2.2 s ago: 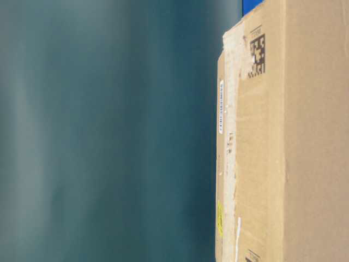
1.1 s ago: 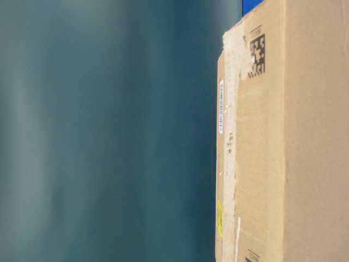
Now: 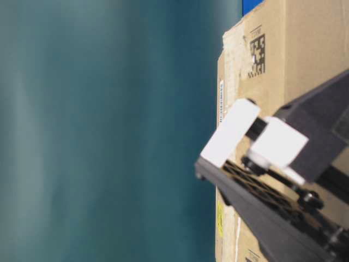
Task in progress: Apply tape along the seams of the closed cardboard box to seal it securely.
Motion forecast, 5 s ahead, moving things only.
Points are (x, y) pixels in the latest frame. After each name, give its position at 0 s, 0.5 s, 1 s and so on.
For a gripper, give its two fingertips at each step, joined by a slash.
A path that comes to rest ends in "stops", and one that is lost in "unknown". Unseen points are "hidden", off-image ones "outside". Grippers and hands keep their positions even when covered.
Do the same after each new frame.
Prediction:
strip of tan tape: hidden hidden hidden (286, 53) (208, 84) (201, 118) (211, 127) (221, 136) (223, 139) (224, 142) (225, 145)
left gripper: outside outside outside (231, 93)/(239, 96) (167, 111)/(175, 115) (166, 142)/(173, 145) (184, 155)/(190, 159) (202, 169)/(208, 172) (208, 173)/(214, 178) (213, 176)/(218, 182) (215, 178)/(221, 184)
right gripper: outside outside outside outside outside outside outside outside outside (95, 101)/(103, 100) (166, 134)/(173, 131)

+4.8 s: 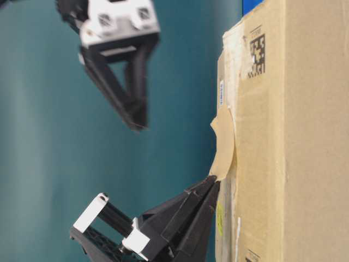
strip of tan tape: (224, 142) (226, 150) (227, 153) (227, 155) (228, 155) (229, 156) (230, 156) (227, 156) (227, 156) (228, 156) (232, 156)
left gripper: (213, 176)/(219, 182) (219, 180)/(224, 186) (217, 181)/(222, 187) (212, 178)/(221, 189) (203, 172)/(223, 195) (196, 169)/(226, 201) (188, 181)/(219, 211) (134, 192)/(168, 213) (169, 166)/(187, 177) (200, 147)/(205, 151) (216, 166)/(221, 174)
right gripper: (137, 130)/(145, 127) (209, 141)/(215, 137) (225, 143)/(231, 139) (226, 143)/(232, 139) (227, 142)/(233, 139) (228, 142)/(234, 138) (223, 140)/(229, 136) (183, 141)/(189, 139) (180, 151)/(187, 148) (181, 156)/(189, 154) (206, 141)/(213, 137)

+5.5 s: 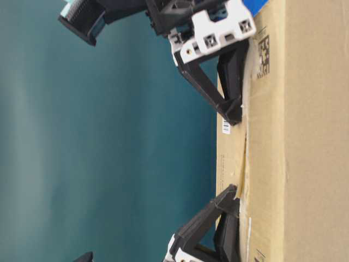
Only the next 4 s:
strip of tan tape: (236, 157) (231, 157) (228, 156) (238, 157) (239, 157) (236, 157) (233, 157) stops
left gripper: (233, 187)/(238, 199) (200, 179)/(206, 183) (216, 147)/(222, 151) (236, 168)/(242, 172) (230, 184)/(237, 188) (206, 198)/(214, 201) outside outside outside
right gripper: (233, 124)/(239, 121) (182, 132)/(188, 129) (204, 163)/(212, 159) (229, 158)/(236, 154) (215, 141)/(221, 137) (173, 114)/(179, 111) (121, 51)/(127, 49) outside outside

